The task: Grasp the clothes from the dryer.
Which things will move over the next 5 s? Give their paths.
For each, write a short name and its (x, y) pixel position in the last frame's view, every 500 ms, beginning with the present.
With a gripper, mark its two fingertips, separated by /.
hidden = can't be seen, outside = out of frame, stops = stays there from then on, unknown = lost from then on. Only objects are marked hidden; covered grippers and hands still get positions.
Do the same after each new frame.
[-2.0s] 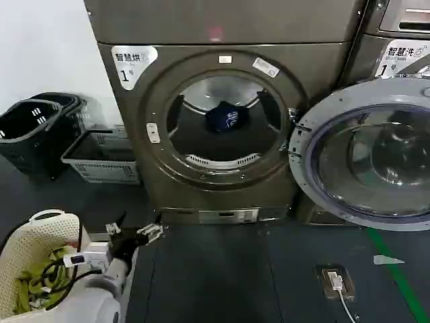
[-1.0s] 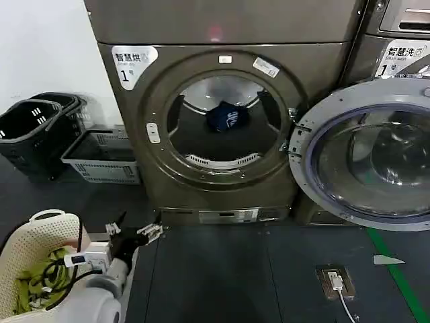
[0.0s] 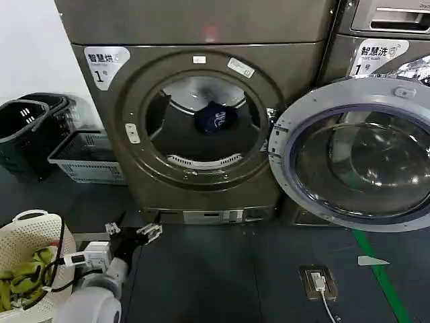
navy blue garment: (216, 117) (206, 117) (200, 118) (192, 118) (192, 118) (192, 118) (192, 121) (192, 124) (191, 129) (190, 134) (188, 140)

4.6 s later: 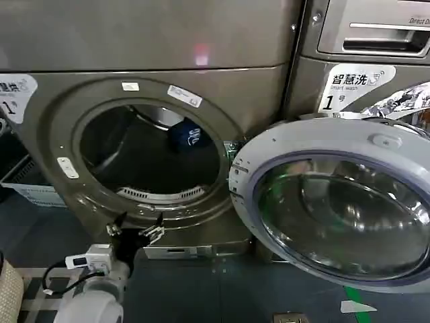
navy blue garment: (189, 135) (187, 141) (185, 146) (183, 152) hidden hidden hidden hidden hidden hidden hidden
gripper: (126, 213)/(162, 213) (126, 212)/(162, 213) (125, 212)/(161, 213) (125, 212)/(161, 213) (125, 212)/(161, 213) (125, 213)/(161, 213) (125, 213)/(161, 214) (124, 213)/(159, 213) (131, 203)/(165, 205) (145, 184)/(173, 186) (152, 184)/(177, 186)

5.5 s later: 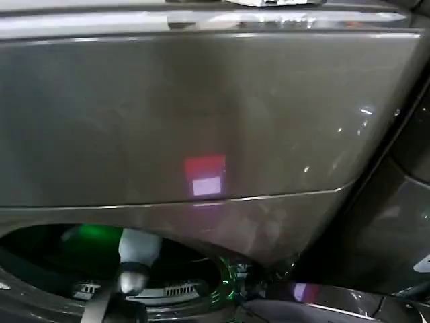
gripper: (159, 184)/(181, 186) (162, 188)/(184, 190) (164, 192)/(186, 194) (166, 195)/(186, 197) (168, 197)/(184, 199) (172, 198)/(180, 199) (173, 195)/(177, 196) (171, 189)/(175, 190) (167, 183)/(170, 183) (163, 181)/(166, 182) (162, 181)/(165, 182)

